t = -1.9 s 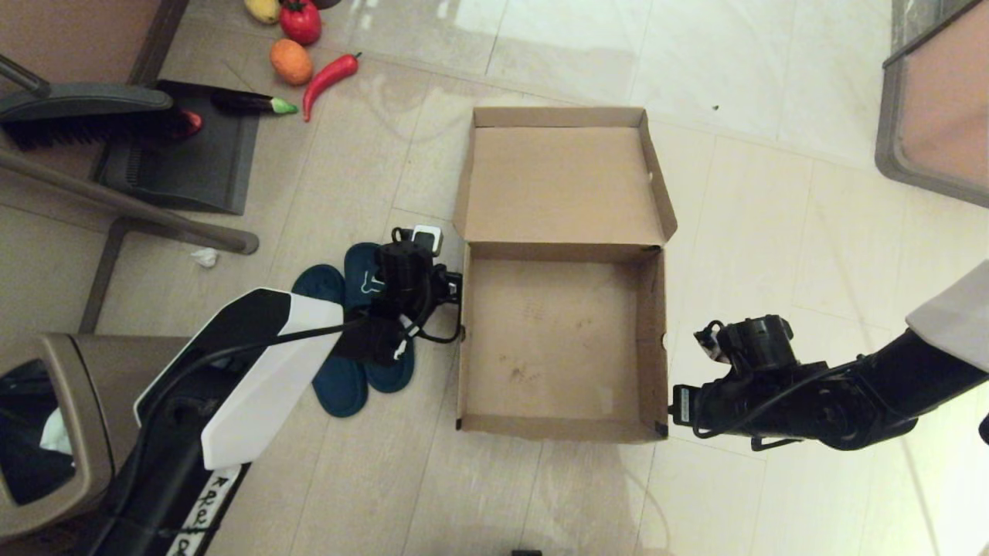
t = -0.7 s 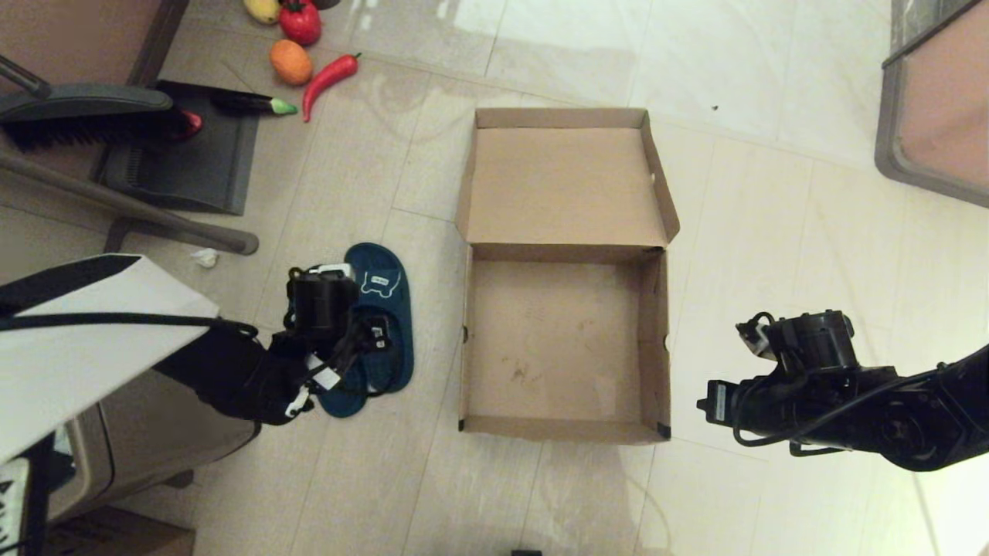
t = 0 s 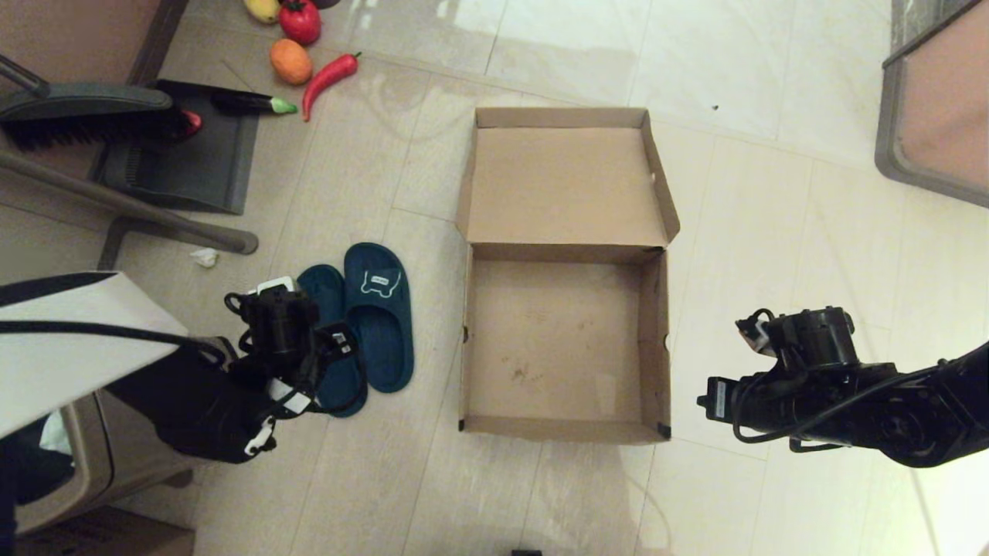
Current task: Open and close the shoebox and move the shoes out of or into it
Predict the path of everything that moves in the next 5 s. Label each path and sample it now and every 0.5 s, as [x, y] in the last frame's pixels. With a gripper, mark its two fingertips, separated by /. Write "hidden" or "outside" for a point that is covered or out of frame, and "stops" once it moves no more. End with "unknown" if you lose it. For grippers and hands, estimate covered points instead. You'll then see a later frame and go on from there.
dark blue slipper: [328, 340] [328, 340] [328, 340] [328, 340] [327, 341] [325, 340] [326, 338] [319, 334] [311, 321] [345, 301] [413, 316]
dark blue slipper: [379, 317] [379, 317] [379, 317] [379, 317] [379, 317] [380, 312] [380, 308] [370, 304] [363, 290] [407, 269] [482, 286]
robot's left gripper: [308, 339]/[332, 333] [312, 364]/[358, 352] [318, 374]/[371, 362] [314, 357]/[368, 348] [313, 344]/[366, 334] [315, 331]/[366, 322] [328, 324]/[360, 318] [335, 316]/[347, 314] [331, 299]/[338, 298] [364, 272]/[372, 272] [454, 253]/[464, 253]
robot's right gripper: [699, 401]/[701, 401] [700, 403]/[702, 403] [705, 406]/[707, 406] [712, 402]/[714, 402] [718, 399]/[720, 400] [722, 414]/[724, 414] [721, 416]/[723, 417] [721, 417]/[723, 417] [721, 415]/[723, 415] [720, 422]/[722, 423] [724, 415]/[726, 415]

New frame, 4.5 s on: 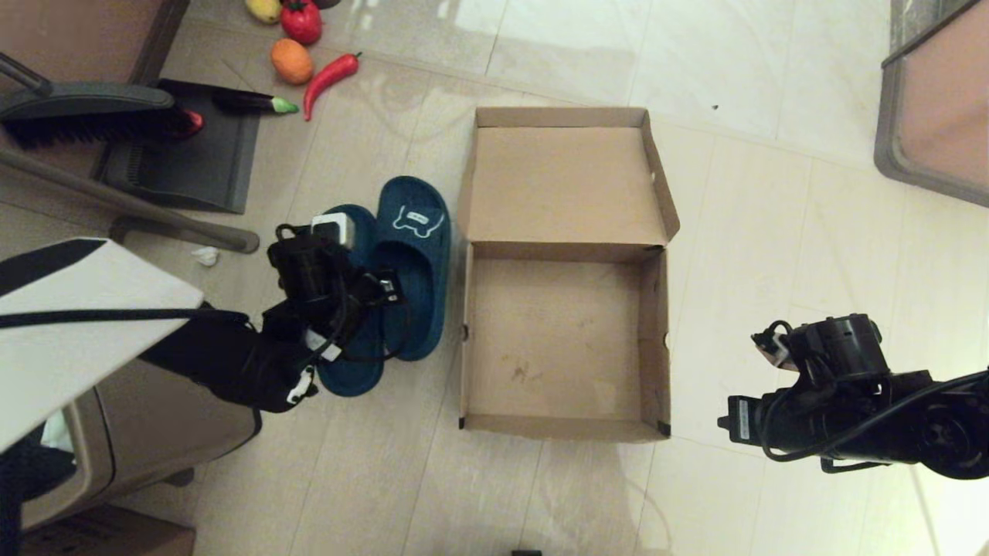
dark blue slipper: [348, 300] [417, 318] [487, 336] [526, 354] [542, 357] [548, 353] [549, 352] [534, 355] [507, 347] [500, 338] [496, 332]
dark blue slipper: [410, 267] [487, 288] [564, 308] [604, 330] [601, 328] [597, 320] [596, 318] [595, 320] [579, 332] stops
robot's left gripper: [371, 272]/[379, 271] [460, 253]/[469, 253] [533, 300]/[543, 300] [563, 321]/[572, 322] [562, 329]/[593, 333] [545, 324]/[594, 333] [534, 352]/[589, 366] [518, 379]/[575, 397] [490, 371]/[542, 393] [494, 328]/[548, 347] [492, 329]/[544, 347]
robot's right gripper: [720, 422]/[722, 422] [724, 415]/[726, 415] [735, 406]/[737, 406] [751, 397]/[753, 397] [766, 408]/[768, 409] [777, 421]/[779, 422] [783, 439]/[785, 439] [789, 440]/[791, 441] [793, 449]/[795, 450] [792, 453]/[795, 454] [795, 459]/[797, 460]

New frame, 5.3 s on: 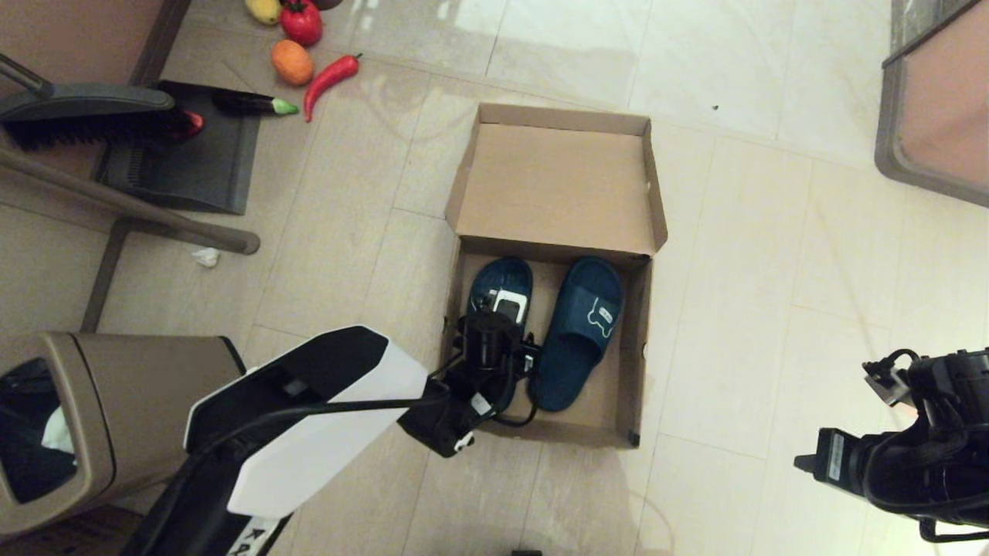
robot's left gripper: [502, 328]/[531, 338] [503, 334]/[505, 334] [502, 331]/[504, 332] [503, 328]/[515, 332] [486, 326]/[527, 340] [449, 292]/[476, 300] [413, 270]/[415, 270] [399, 239]/[401, 238] [423, 265]/[425, 264] [433, 282]/[434, 281] [434, 298]/[435, 297]
robot's right gripper: [794, 457]/[797, 459] [795, 456]/[797, 457] [793, 455]/[795, 456] [794, 459]/[796, 460] [791, 448]/[794, 450] [759, 382]/[760, 383] [715, 293]/[716, 294] [692, 255]/[692, 256] [666, 257]/[667, 258] [654, 246]/[654, 248] [645, 247]/[645, 249]

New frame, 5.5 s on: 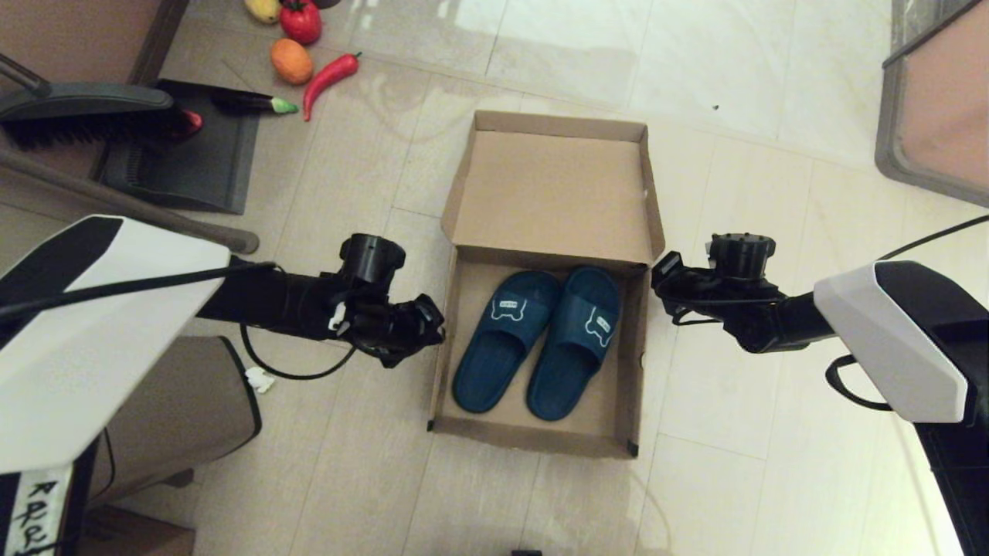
brown cardboard shoebox: [547, 284] [547, 298] [547, 298] [547, 298] [548, 305] [550, 314] stops
dark blue slipper: [504, 341] [504, 354] [504, 354] [504, 354] [506, 361] [508, 370] stops
dark blue slipper: [575, 343] [575, 355] [575, 355] [575, 355] [577, 363] [579, 372] stops
robot's left gripper: [437, 343]/[439, 342] [444, 371]/[445, 370] [417, 355]/[418, 354] [422, 349]/[424, 347] [440, 369]/[441, 368] [439, 388]/[441, 387] [428, 410]/[430, 409] [419, 380]/[421, 379] [426, 373]/[427, 372] [429, 376]/[431, 375] [436, 380]/[438, 379]
robot's right gripper: [636, 269]/[637, 270] [641, 288]/[642, 290] [656, 281]/[657, 282] [647, 263]/[647, 264] [638, 269]/[638, 271] [639, 289]/[639, 291] [656, 301]/[657, 302] [671, 268]/[672, 269] [660, 241]/[660, 242] [651, 239]/[652, 241] [640, 243]/[640, 244]

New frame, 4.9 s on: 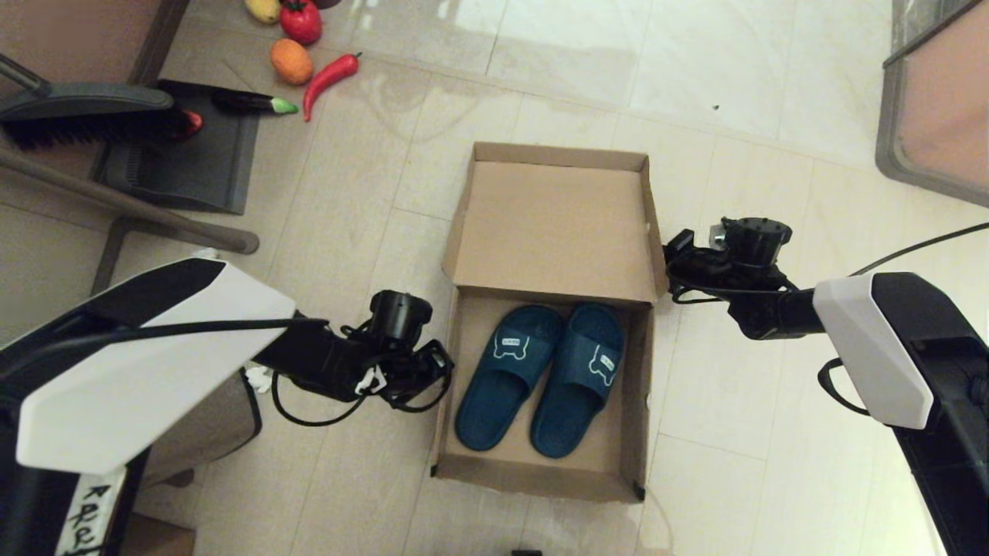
brown cardboard shoebox: [550, 323] [552, 317] [552, 318] [552, 318] [554, 329] [556, 342] [559, 355] [559, 357] [559, 357] [556, 363] [551, 372]
dark blue slipper: [507, 377] [512, 374] [512, 374] [512, 374] [514, 385] [517, 399] [520, 414] [521, 415] [521, 415] [517, 419] [510, 425]
dark blue slipper: [579, 380] [584, 372] [584, 372] [584, 372] [587, 382] [590, 395] [593, 408] [593, 409] [593, 409] [590, 416] [582, 425]
robot's left gripper: [433, 379]/[434, 378] [441, 384]/[443, 383] [442, 370]/[443, 369] [419, 285]/[420, 284] [419, 252]/[420, 251] [436, 264]/[437, 263] [431, 319]/[432, 318] [417, 318]/[418, 317] [416, 297]/[417, 296] [418, 292]/[420, 291] [423, 284]/[424, 283]
robot's right gripper: [641, 243]/[641, 245] [648, 229]/[648, 230] [643, 239]/[643, 240] [636, 259]/[636, 260] [636, 256]/[636, 257] [633, 277]/[634, 278] [639, 307]/[640, 308] [655, 303]/[656, 305] [654, 319]/[655, 320] [645, 314]/[646, 316] [644, 342]/[645, 343]

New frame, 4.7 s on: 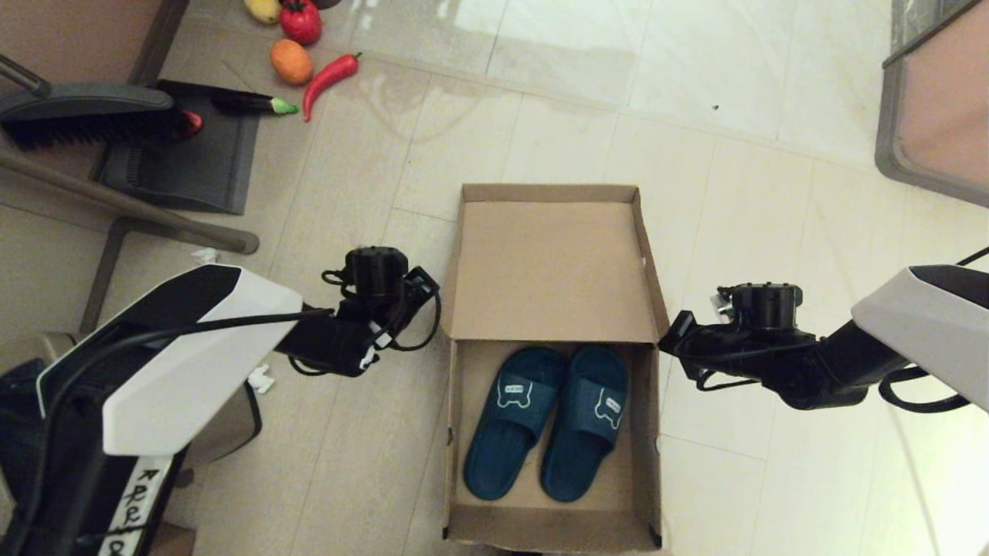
brown cardboard shoebox: [553, 369] [549, 375] [550, 375] [553, 375] [557, 371] [561, 361] [564, 342] [562, 338] [561, 333] [562, 327] [577, 309]
dark blue slipper: [513, 423] [507, 428] [508, 428] [510, 427] [514, 426] [515, 424] [514, 417] [513, 416] [511, 416] [511, 414] [519, 403]
dark blue slipper: [586, 423] [578, 428] [579, 429] [582, 428] [587, 426] [588, 425] [587, 420] [585, 418] [584, 417] [583, 415] [591, 403]
robot's left gripper: [420, 289]/[421, 288] [425, 284]/[426, 282] [429, 287]/[430, 286] [436, 292]/[438, 291] [438, 298]/[439, 297] [439, 290]/[440, 289] [441, 268]/[442, 267] [437, 239]/[439, 238] [438, 225]/[439, 224] [449, 218]/[451, 217] [457, 210]/[458, 209]
robot's right gripper: [642, 335]/[642, 336] [650, 335]/[651, 336] [653, 298]/[653, 299] [635, 276]/[635, 277] [634, 267]/[634, 269] [638, 264]/[638, 265] [647, 257]/[647, 258] [657, 242]/[656, 243] [657, 234]/[657, 236] [656, 234]/[656, 236] [659, 224]/[659, 226]

